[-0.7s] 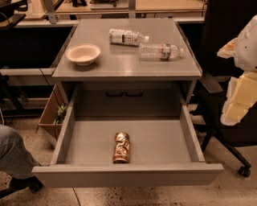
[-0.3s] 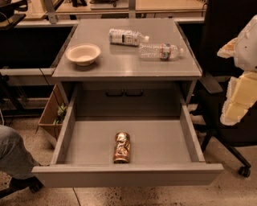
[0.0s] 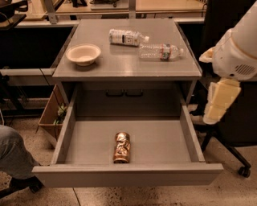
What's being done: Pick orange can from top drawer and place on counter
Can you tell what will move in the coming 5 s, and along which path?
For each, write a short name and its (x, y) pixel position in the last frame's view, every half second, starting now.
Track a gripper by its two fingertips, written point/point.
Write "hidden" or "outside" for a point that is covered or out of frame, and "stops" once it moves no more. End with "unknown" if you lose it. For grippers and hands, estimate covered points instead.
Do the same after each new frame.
robot gripper: (200, 59)/(209, 121) (180, 71)/(193, 125) (169, 81)/(183, 131) (161, 89)/(178, 137) (154, 97)/(172, 144) (135, 102)/(158, 145) (123, 108)/(150, 148) (113, 116)/(145, 152) (107, 124)/(143, 155) (112, 137)/(138, 156) (116, 139)/(135, 151)

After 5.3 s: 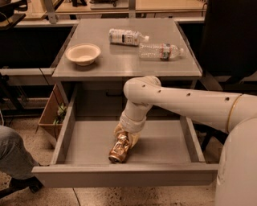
crumpled orange can: (120, 147) (127, 135) (139, 117) (155, 104) (169, 86) (175, 74) (173, 72) (162, 66) (153, 58) stops
robot gripper: (115, 135)/(131, 147) (124, 123)/(139, 137) (139, 106)/(151, 121) (157, 91)/(166, 110) (173, 73)/(180, 94) (181, 60)/(186, 83) (178, 59)/(183, 82) (168, 53)/(173, 76) (160, 45)/(163, 67) (159, 45)/(161, 64) (158, 45)/(161, 66)

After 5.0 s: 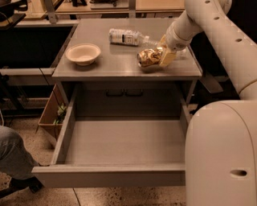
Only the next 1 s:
robot gripper: (158, 45)/(161, 66) (157, 41)/(162, 70) (159, 32)/(165, 74)

